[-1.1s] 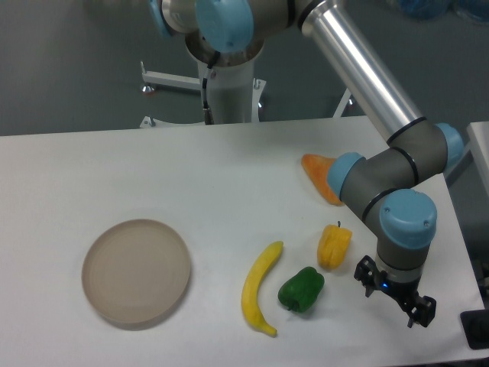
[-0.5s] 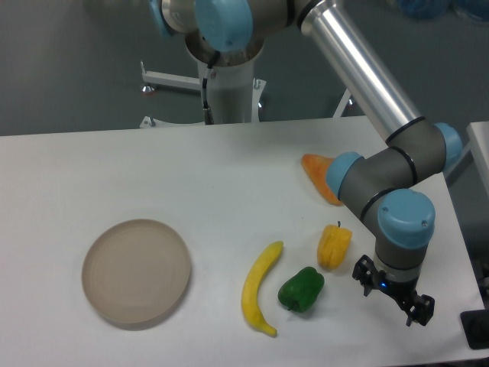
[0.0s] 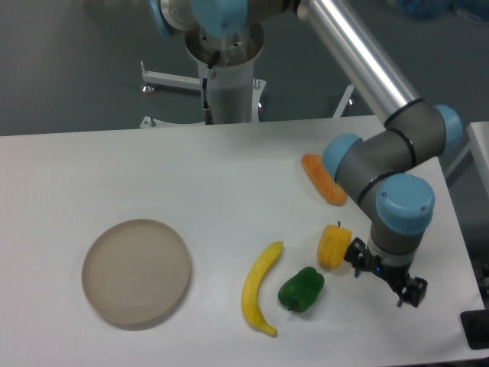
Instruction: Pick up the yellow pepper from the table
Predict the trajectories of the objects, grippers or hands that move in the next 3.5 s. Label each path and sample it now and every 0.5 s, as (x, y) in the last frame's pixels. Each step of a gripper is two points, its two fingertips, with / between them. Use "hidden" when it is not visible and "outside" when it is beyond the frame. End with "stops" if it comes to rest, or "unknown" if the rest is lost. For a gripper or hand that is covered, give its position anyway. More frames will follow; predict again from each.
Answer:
gripper: (401, 301)/(361, 275) (370, 259)/(334, 233) (348, 254)/(314, 230) (354, 255)/(320, 231) (352, 250)/(318, 227) (344, 244)/(328, 233) (346, 244)/(332, 235) (346, 233)/(331, 223)

